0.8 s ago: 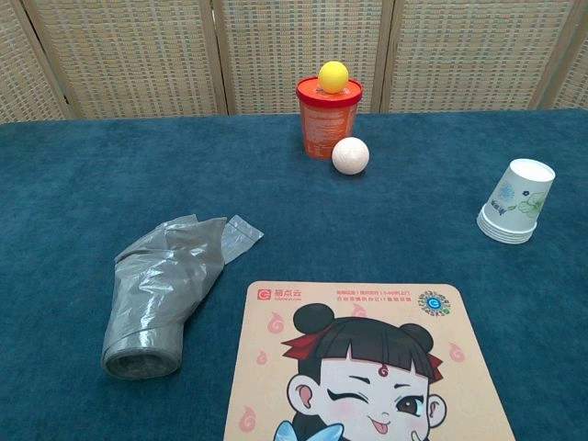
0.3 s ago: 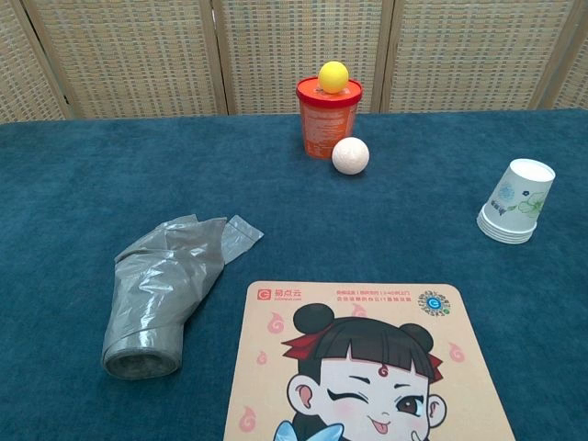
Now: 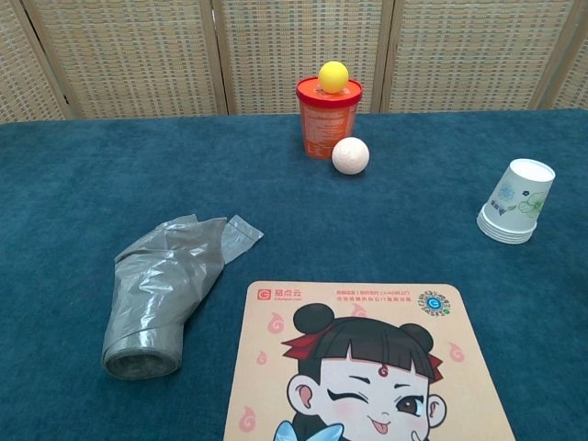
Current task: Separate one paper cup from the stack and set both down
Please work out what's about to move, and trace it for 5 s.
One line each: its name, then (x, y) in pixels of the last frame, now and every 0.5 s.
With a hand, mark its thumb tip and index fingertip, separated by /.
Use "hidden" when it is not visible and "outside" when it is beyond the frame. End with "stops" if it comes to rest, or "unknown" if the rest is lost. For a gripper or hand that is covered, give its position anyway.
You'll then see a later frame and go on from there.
single white floral paper cup: (518, 198) (518, 198) (518, 198) (517, 194) (497, 168) (392, 110) (297, 103) (279, 110) (280, 114) (285, 113) (297, 112)
stack of white floral paper cups: (514, 204) (514, 204) (514, 204) (513, 201) (492, 175) (382, 117) (286, 108) (267, 114) (268, 117) (272, 116) (281, 115)
left robot hand: outside outside outside outside outside outside outside (146, 122)/(172, 37) (217, 120)/(241, 59) (237, 115)/(264, 62) (241, 108)/(261, 59)
right robot hand: outside (545, 163)/(498, 82) (536, 187)/(500, 130) (528, 201)/(503, 163) (505, 169)/(494, 136) (405, 94)/(403, 71) (309, 73)/(317, 68) (291, 76)/(300, 80) (293, 80)/(302, 84) (297, 81)/(306, 84) (309, 82)/(316, 85)

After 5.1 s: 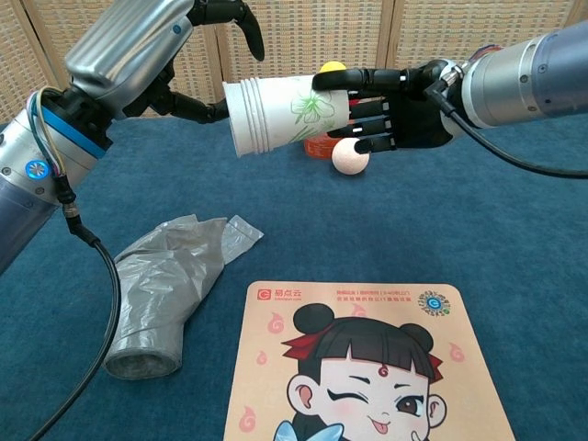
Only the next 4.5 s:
single white floral paper cup: (300, 111) (303, 110) (304, 112) (352, 107) (407, 136) (445, 158) (481, 176) (498, 193) (494, 200) (494, 200)
stack of white floral paper cups: (282, 114) (288, 112) (292, 116) (211, 101) (70, 107) (18, 150) (12, 194) (47, 198) (94, 195) (95, 195)
left robot hand: (241, 107)/(260, 59) (248, 103)/(259, 74) (255, 101)/(259, 84) (174, 83)/(178, 65) (33, 88)/(40, 74) (0, 126)/(0, 108) (0, 167)/(0, 152) (7, 155)/(49, 134) (0, 138)/(36, 82) outside
right robot hand: (312, 82)/(319, 85) (316, 81)/(322, 85) (320, 80)/(325, 85) (365, 81)/(371, 80) (415, 118)/(422, 97) (450, 155)/(443, 123) (485, 182)/(469, 150) (526, 196)/(467, 116) (551, 171)/(495, 79) outside

